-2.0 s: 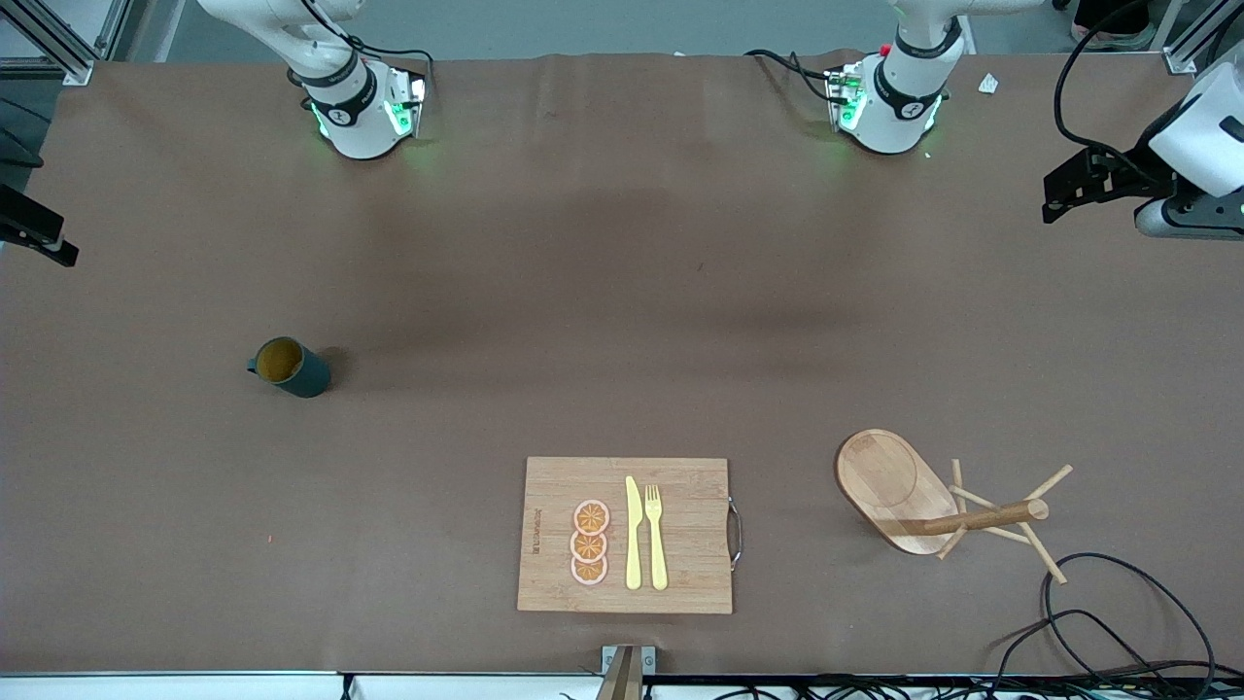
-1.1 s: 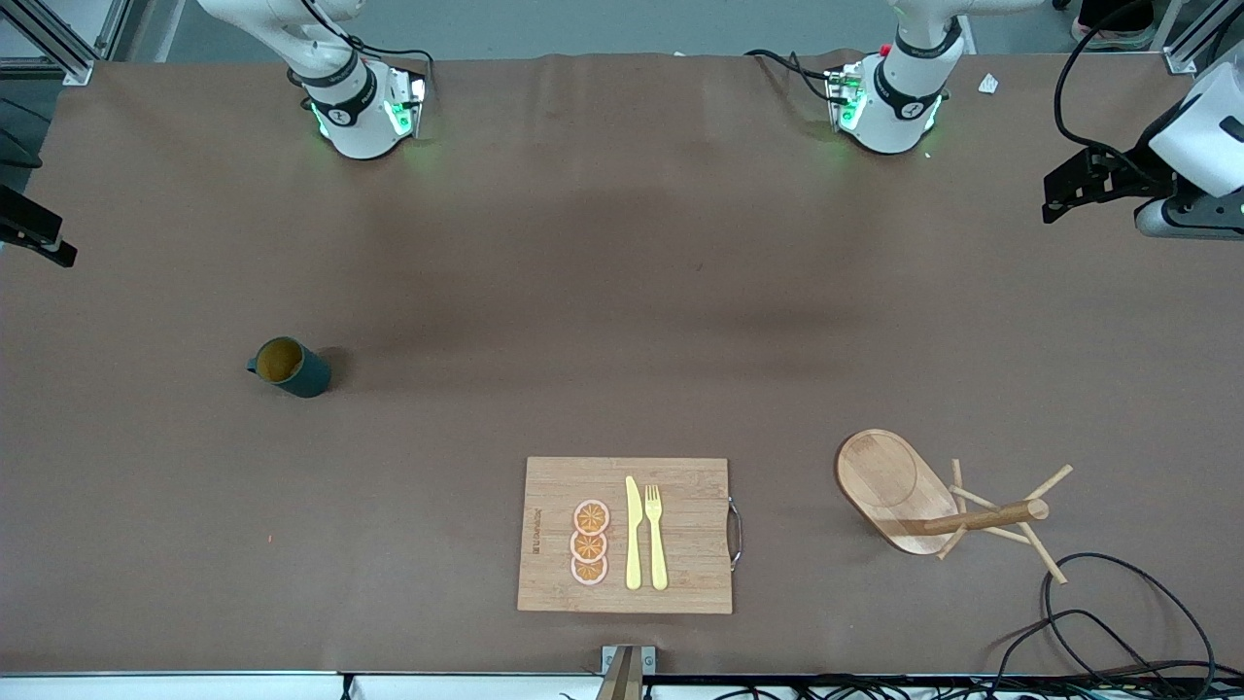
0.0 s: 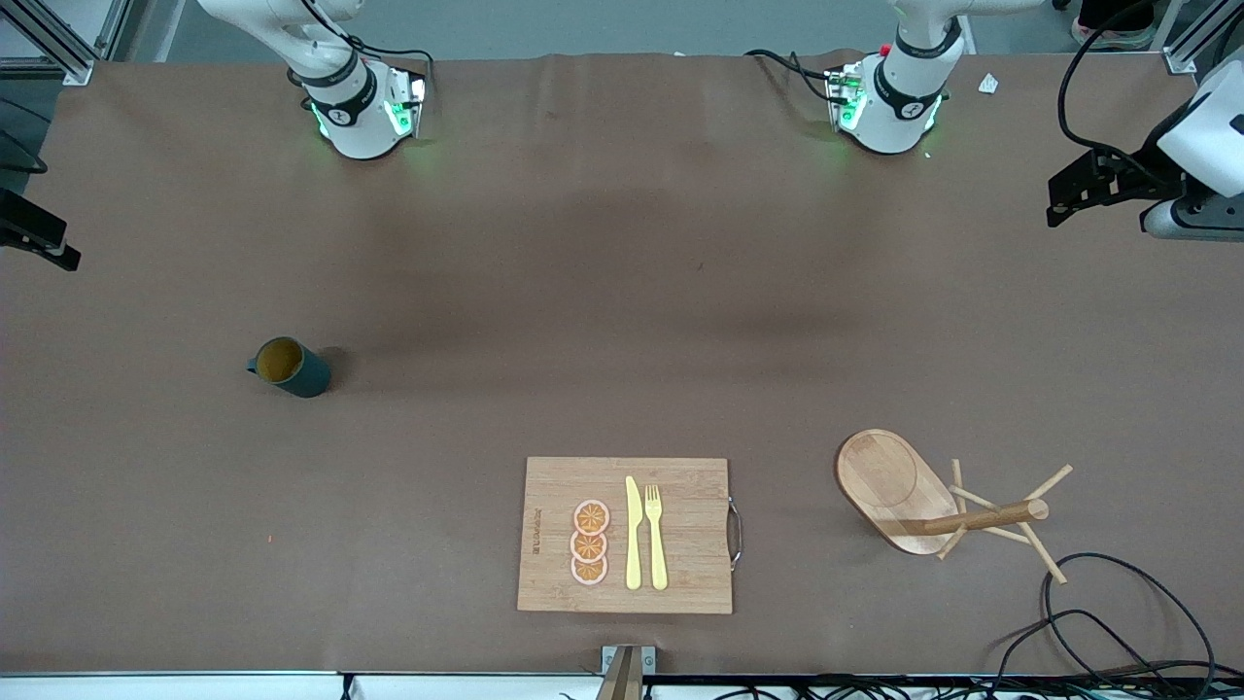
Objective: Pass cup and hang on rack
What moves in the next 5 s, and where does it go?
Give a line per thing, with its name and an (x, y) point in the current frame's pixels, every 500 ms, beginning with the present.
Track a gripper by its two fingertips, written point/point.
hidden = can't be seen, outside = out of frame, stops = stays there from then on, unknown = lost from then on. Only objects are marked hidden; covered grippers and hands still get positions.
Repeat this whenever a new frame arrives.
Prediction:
robot's left gripper: (1052, 221)/(1138, 225) (1043, 235)/(1128, 240) (1034, 250)/(1118, 254) (1021, 256)/(1106, 261) (1019, 260)/(1104, 265) (1019, 264)/(1104, 269) (997, 275)/(1081, 278) stops
robot's right gripper: outside/(75, 264) outside/(75, 264) outside/(76, 264) outside/(76, 264) (4, 277)/(90, 273) (66, 315)/(143, 311) (167, 337)/(229, 338) (235, 348)/(290, 353) (262, 358)/(314, 364) (279, 352)/(327, 359) (300, 354)/(321, 357)

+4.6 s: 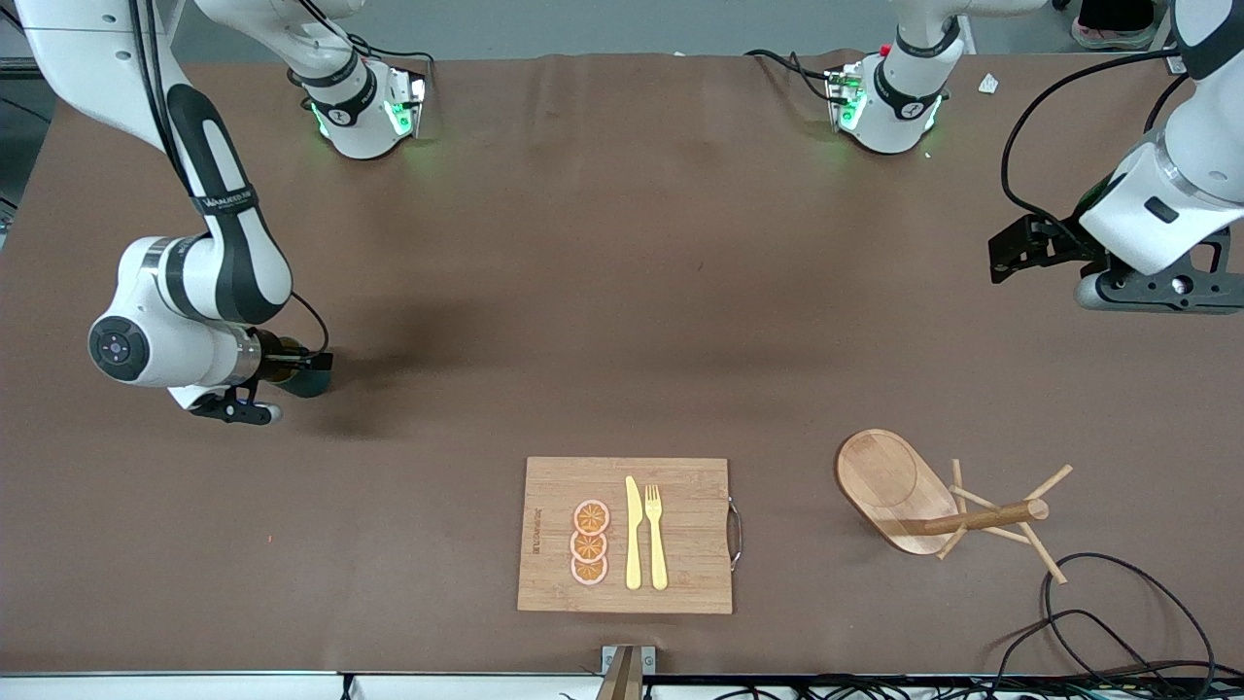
dark teal mug: (292, 367) (293, 369) (295, 371) (383, 362) (486, 352) hidden hidden hidden hidden hidden hidden
robot's left gripper: (996, 276)/(1079, 280) (997, 277)/(1080, 280) (1002, 277)/(1085, 280) (1007, 280)/(1090, 281) (987, 303)/(1066, 305) (1002, 318)/(1078, 313) (1005, 329)/(1080, 322) (997, 334)/(1072, 328) (981, 342)/(1056, 339) stops
robot's right gripper: (283, 352)/(327, 358) (303, 355)/(319, 357) (307, 362)/(309, 363) (353, 367)/(355, 368) (501, 343)/(503, 344) (599, 335)/(601, 336) (640, 339)/(641, 341) (644, 338)/(646, 340) (645, 338)/(647, 339) (646, 337)/(647, 339) (661, 325)/(662, 326)

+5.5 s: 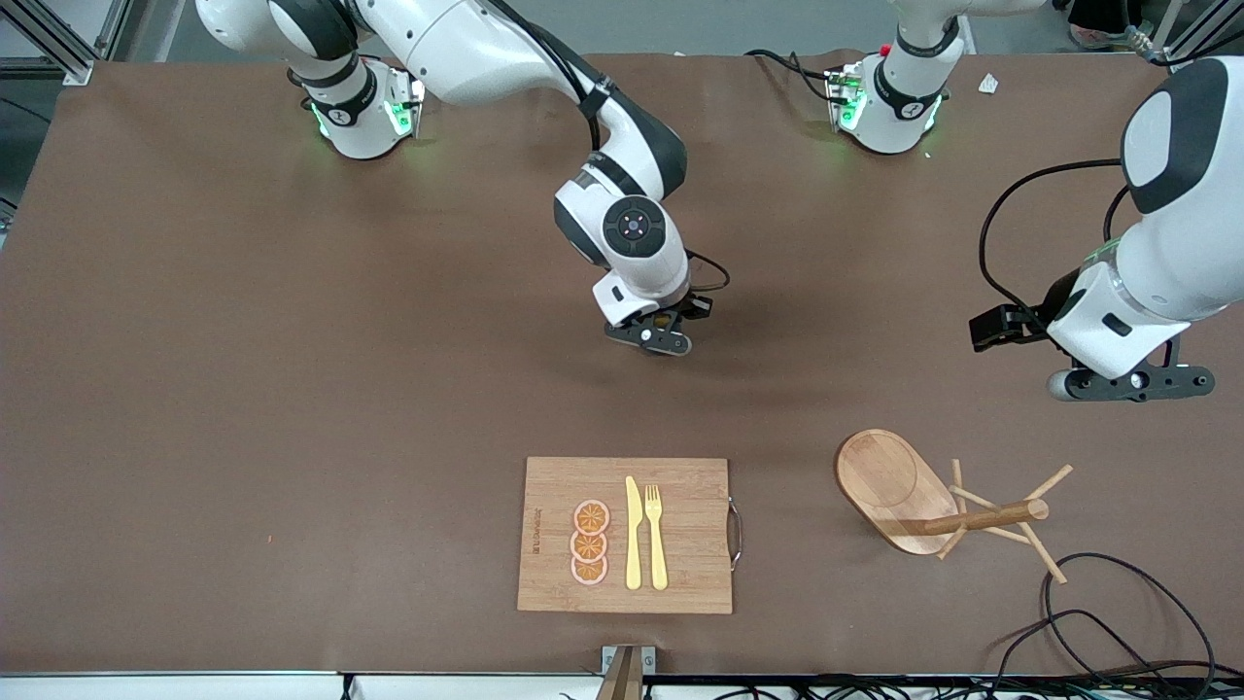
robot's left gripper: (979, 345)/(1055, 342) (976, 344)/(1051, 342) (965, 338)/(1042, 340) (968, 339)/(1044, 340) (964, 338)/(1041, 340) (889, 318)/(965, 327) (750, 288)/(821, 282) (648, 289)/(705, 260) (601, 300)/(642, 264) (591, 302)/(628, 267) (599, 317)/(631, 284)
robot's right gripper: (676, 313)/(678, 314) (678, 317)/(680, 318) (679, 320)/(681, 321) (679, 324)/(682, 326) (666, 322)/(696, 336) (622, 333)/(665, 356) (420, 369)/(476, 393) (252, 383)/(316, 396) (127, 357)/(199, 361) (92, 337)/(166, 342) (87, 337)/(162, 342)

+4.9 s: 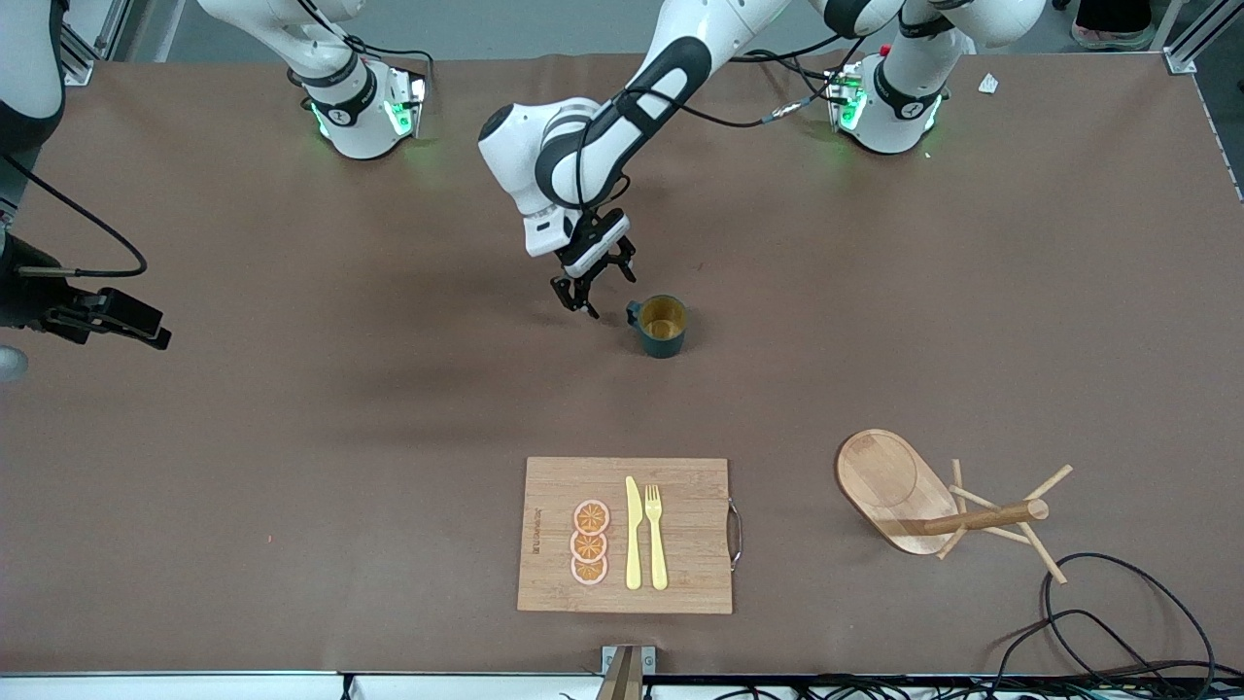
dark teal mug: (659, 325) (659, 325) (659, 325) (659, 325) (661, 325) (659, 325) (654, 325) (661, 332) (673, 341) (705, 354) (731, 373)
robot's left gripper: (597, 314)/(631, 281) (617, 316)/(644, 285) (629, 324)/(652, 295) (631, 324)/(651, 299) (631, 318)/(648, 297) (634, 310)/(641, 302) (631, 310)/(637, 302) (617, 308)/(625, 300) (634, 320)/(642, 311) (663, 333)/(671, 322) (685, 344)/(691, 332)

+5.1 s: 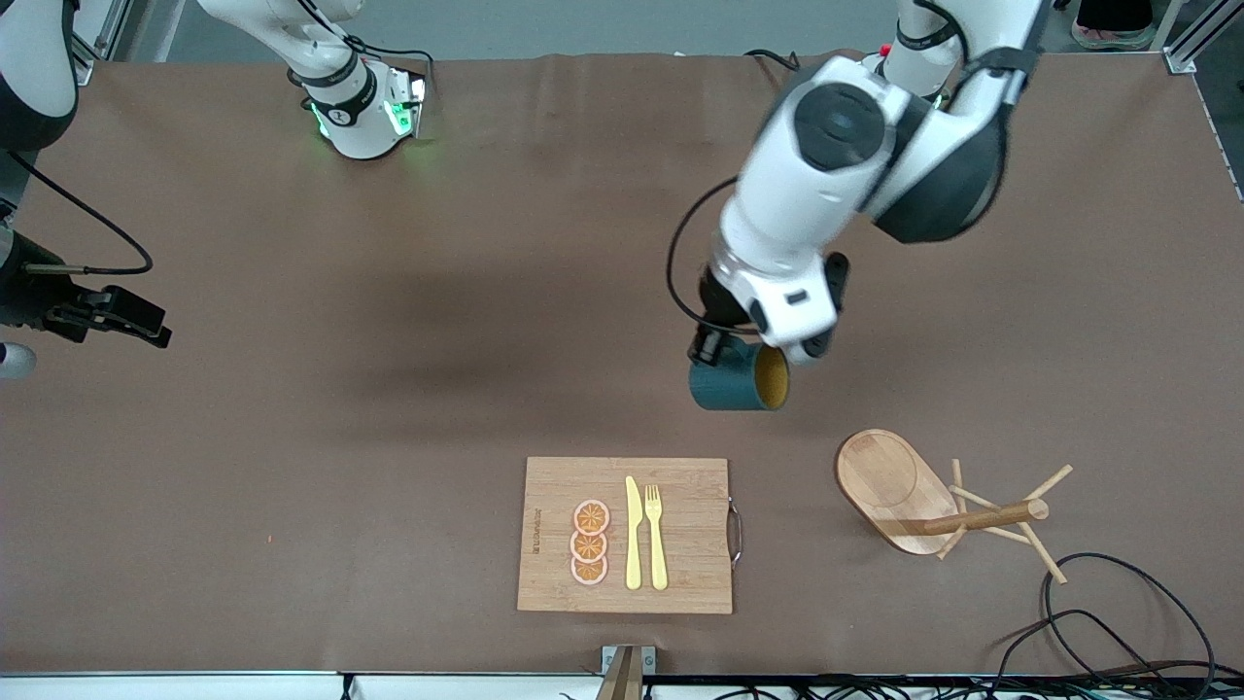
dark teal mug: (737, 377) (845, 440) (899, 476) (900, 476) (915, 476) (939, 477) (955, 483) (956, 493) stops
robot's left gripper: (698, 355)/(703, 342) (821, 422)/(821, 406) (903, 461)/(899, 444) (914, 461)/(911, 445) (926, 456)/(924, 441) (958, 457)/(955, 443) (975, 463)/(971, 448) (983, 468)/(979, 454) (988, 480)/(976, 443) (1032, 495)/(1006, 428) (1032, 416)/(1030, 360)

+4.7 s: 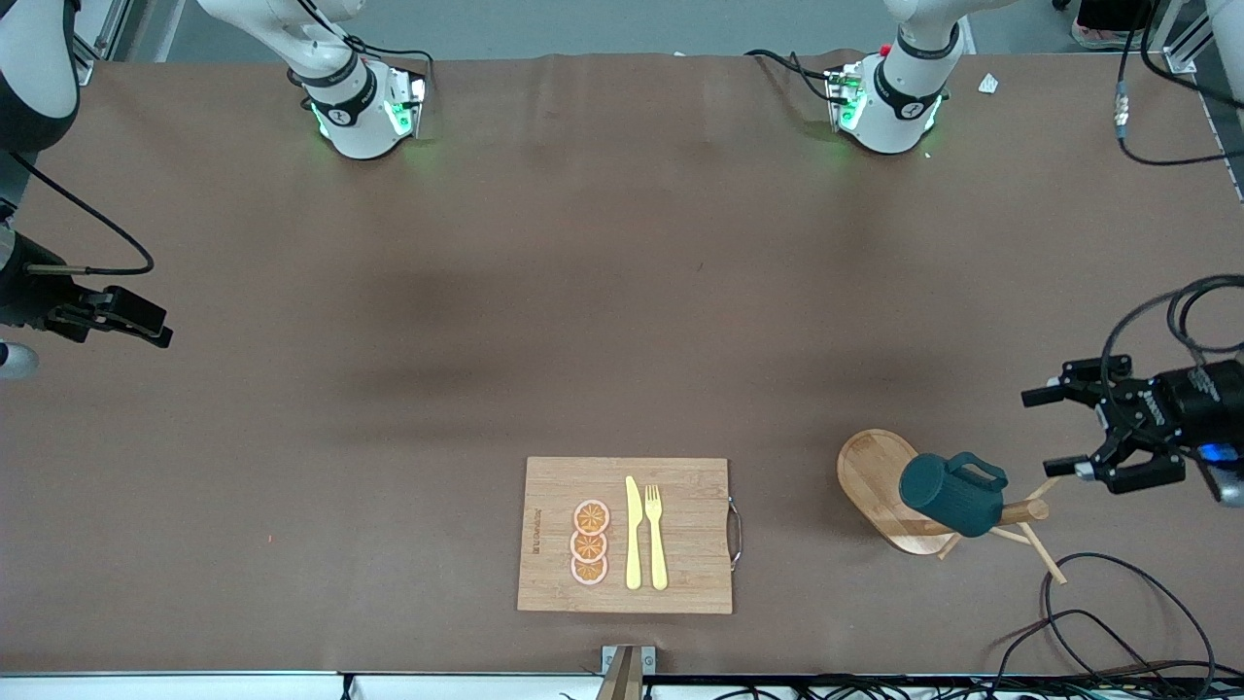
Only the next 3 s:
robot's left gripper: (1046, 470)/(1024, 405) (1018, 367)/(1039, 323) (1083, 297)/(1159, 289) (1070, 238)/(1153, 231) (1053, 212)/(1133, 205) (1050, 220)/(1130, 213) (1046, 228)/(1126, 222)
robot's right gripper: (89, 335)/(165, 339) (89, 335)/(165, 339) (89, 335)/(165, 340) (84, 332)/(161, 337) (64, 311)/(144, 316) stops

